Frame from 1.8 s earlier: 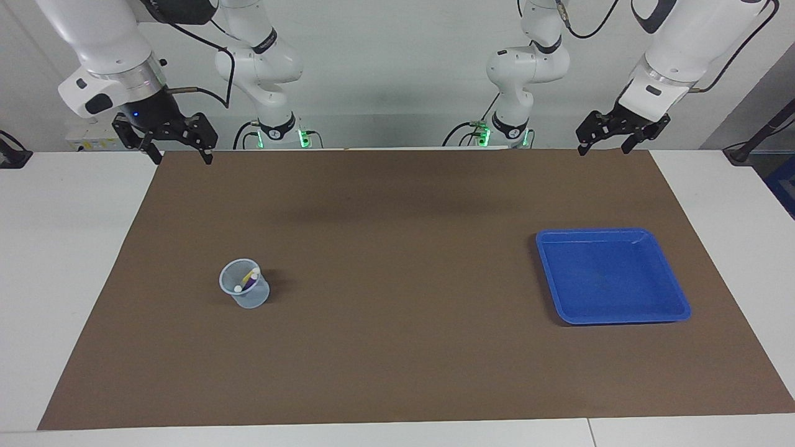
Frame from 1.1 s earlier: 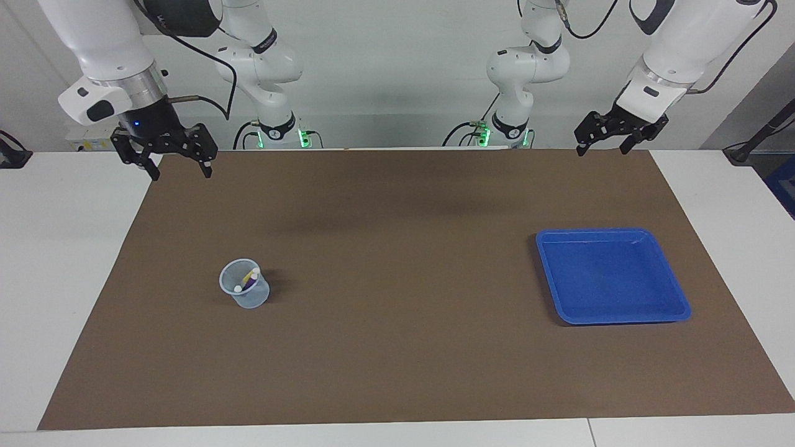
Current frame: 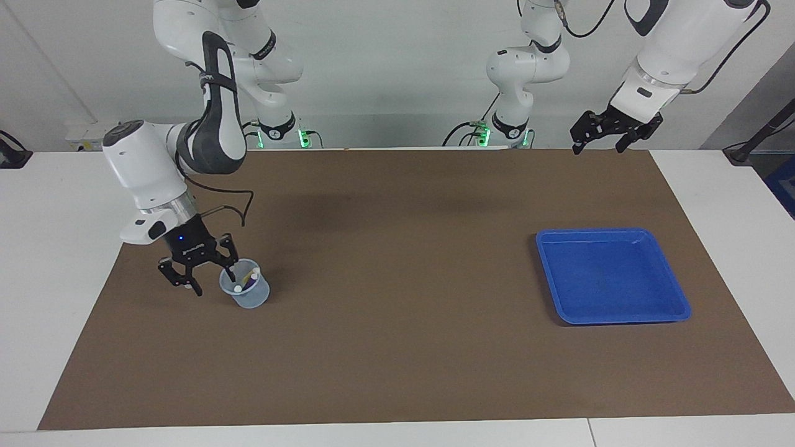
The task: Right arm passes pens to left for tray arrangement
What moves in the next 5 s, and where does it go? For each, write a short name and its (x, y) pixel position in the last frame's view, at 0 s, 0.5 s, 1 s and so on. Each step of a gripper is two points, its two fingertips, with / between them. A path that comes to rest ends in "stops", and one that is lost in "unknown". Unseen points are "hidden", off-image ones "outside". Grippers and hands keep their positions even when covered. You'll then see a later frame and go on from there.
green pen: (245, 291) (245, 291) (245, 291) (245, 291) (245, 291) (245, 291) (243, 289) (236, 276) (236, 249) (306, 228) (380, 204)
robot's left gripper: (579, 151)/(619, 149) (579, 151)/(619, 149) (579, 152)/(619, 149) (571, 152)/(611, 149) (562, 151)/(602, 149) (552, 151)/(592, 148) (551, 150)/(591, 148) (544, 150)/(583, 146) (521, 151)/(554, 142) (490, 162)/(511, 144) (445, 169)/(446, 146)
robot's right gripper: (202, 294)/(234, 280) (213, 294)/(242, 281) (222, 298)/(248, 285) (224, 297)/(245, 287) (226, 297)/(244, 289) (228, 297)/(243, 290) (233, 296)/(240, 293) (223, 282)/(231, 279) (209, 254)/(217, 251) (279, 241)/(284, 240) (362, 213)/(367, 213)

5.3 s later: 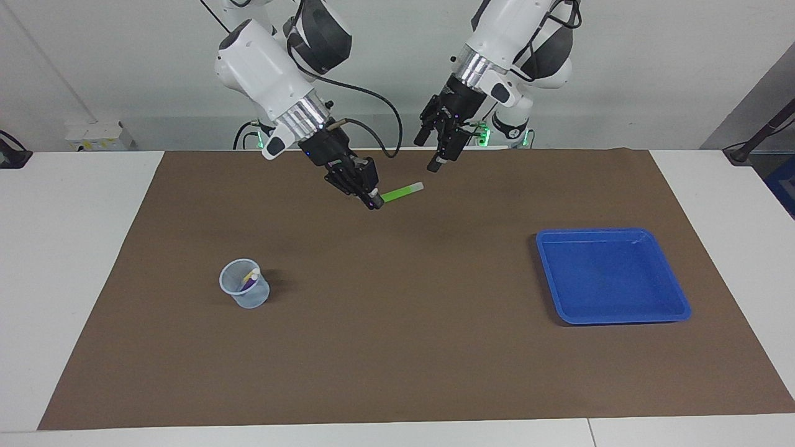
green pen: (399, 194) (405, 189) (407, 186) (407, 186) (407, 187) (407, 187) (406, 185) (404, 180) (462, 188) (519, 196) (569, 211)
robot's left gripper: (432, 170)/(419, 146) (440, 182)/(412, 157) (428, 203)/(399, 180) (421, 194)/(398, 174) (414, 194)/(398, 179) (413, 193)/(408, 188) (412, 192)/(407, 188) (409, 189)/(405, 184) (437, 192)/(437, 188) (514, 209)/(517, 205) (569, 222)/(575, 221)
robot's right gripper: (375, 207)/(380, 206) (384, 202)/(389, 201) (388, 199)/(394, 198) (388, 200)/(393, 199) (387, 201)/(392, 200) (386, 199)/(391, 198) (383, 199)/(393, 197) (356, 203)/(386, 196) (265, 221)/(298, 209) (199, 261)/(240, 240) (220, 293)/(251, 272)

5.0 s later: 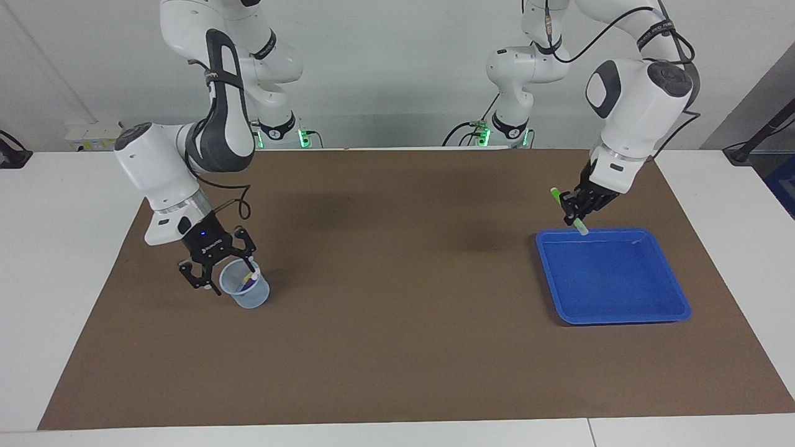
green pen: (569, 211) (583, 243) (581, 266) (580, 275) stops
robot's left gripper: (569, 222)/(575, 221) (583, 258)/(590, 257) (584, 279)/(591, 278) (578, 287)/(585, 286) (576, 288)/(586, 286) (568, 286)/(600, 281) (578, 272)/(612, 267) (571, 252)/(602, 244) (515, 244)/(543, 231) (486, 240)/(513, 225) (466, 235)/(493, 219)
robot's right gripper: (220, 293)/(251, 272) (226, 302)/(257, 282) (227, 305)/(258, 285) (229, 305)/(258, 287) (218, 304)/(249, 286) (219, 303)/(249, 286) (223, 300)/(253, 284) (227, 299)/(253, 284) (231, 298)/(251, 287) (234, 297)/(249, 289) (235, 294)/(242, 290)

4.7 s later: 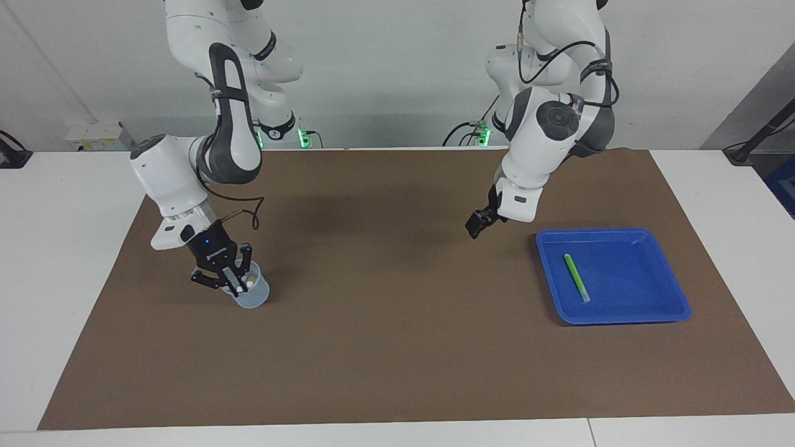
purple pen: (244, 288) (234, 272) (236, 253) (270, 233) (326, 218) (366, 205) stops
robot's left gripper: (474, 237)/(501, 221) (455, 231)/(481, 215) (436, 224)/(459, 205) (422, 230)/(432, 205) (406, 230)/(398, 201) (395, 215)/(374, 188) (391, 202)/(373, 181) (390, 203)/(375, 186) (390, 204)/(383, 196) stops
robot's right gripper: (238, 295)/(245, 292) (229, 287)/(236, 283) (221, 253)/(230, 249) (250, 241)/(256, 240) (307, 228)/(309, 229) (343, 215)/(345, 217) stops

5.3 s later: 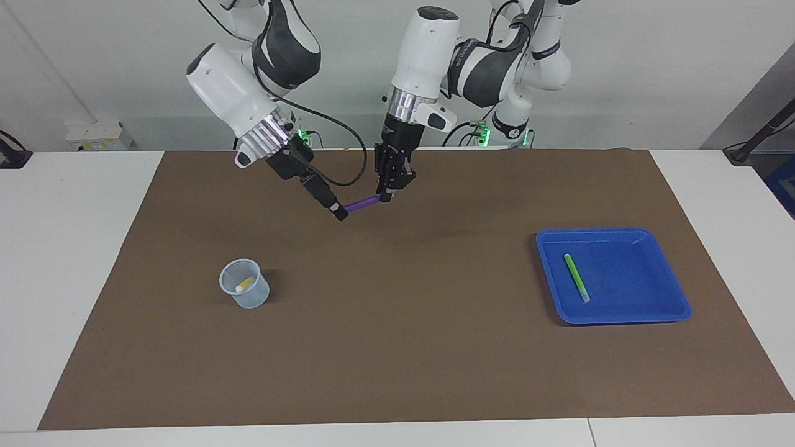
purple pen: (366, 202) (384, 203) (435, 207) (510, 209) (577, 215) (614, 240) (620, 265) (614, 274) stops
robot's left gripper: (384, 202)/(380, 198) (401, 206)/(400, 202) (455, 212)/(456, 207) (530, 219)/(533, 214) (593, 222)/(598, 219) (626, 251)/(633, 249) (623, 282)/(630, 281) (620, 290)/(627, 288) (617, 293)/(624, 291) (609, 296)/(639, 290) (618, 278)/(653, 269)
robot's right gripper: (336, 207)/(345, 218) (324, 214)/(338, 220) (255, 240)/(285, 236) (214, 276)/(254, 272) (222, 293)/(245, 290) (225, 300)/(247, 297) (231, 300)/(245, 298) (235, 295)/(235, 295) (227, 278)/(227, 278) (220, 283)/(241, 278) (223, 293)/(246, 285)

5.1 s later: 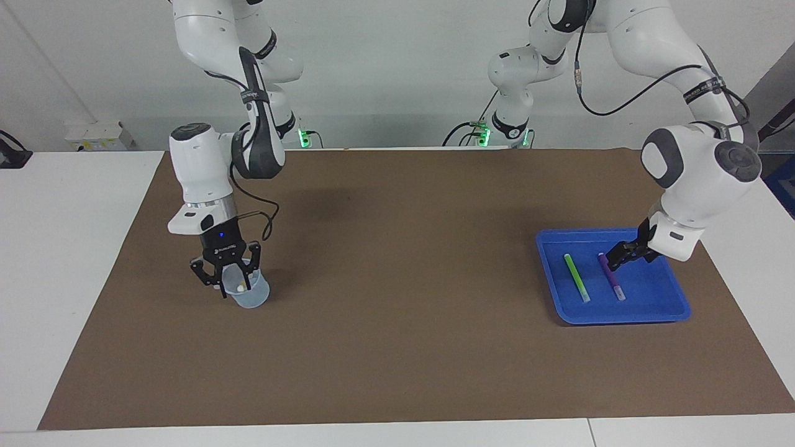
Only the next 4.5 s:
yellow pen: (245, 286) (245, 286) (245, 286) (244, 285) (241, 271) (261, 252) (294, 231) (339, 221) (350, 219) (350, 219)
robot's left gripper: (614, 268)/(647, 259) (580, 239)/(597, 220) (520, 227)/(532, 201) (478, 227)/(482, 197) (438, 223)/(436, 192) (413, 220)/(399, 190) (408, 221)/(379, 194) (381, 222)/(355, 197) (374, 221)/(355, 202) (371, 224)/(357, 208)
robot's right gripper: (226, 297)/(248, 289) (235, 299)/(256, 291) (235, 298)/(254, 292) (241, 297)/(248, 294) (235, 286)/(243, 283) (229, 261)/(236, 260) (267, 247)/(270, 248) (323, 233)/(325, 235) stops

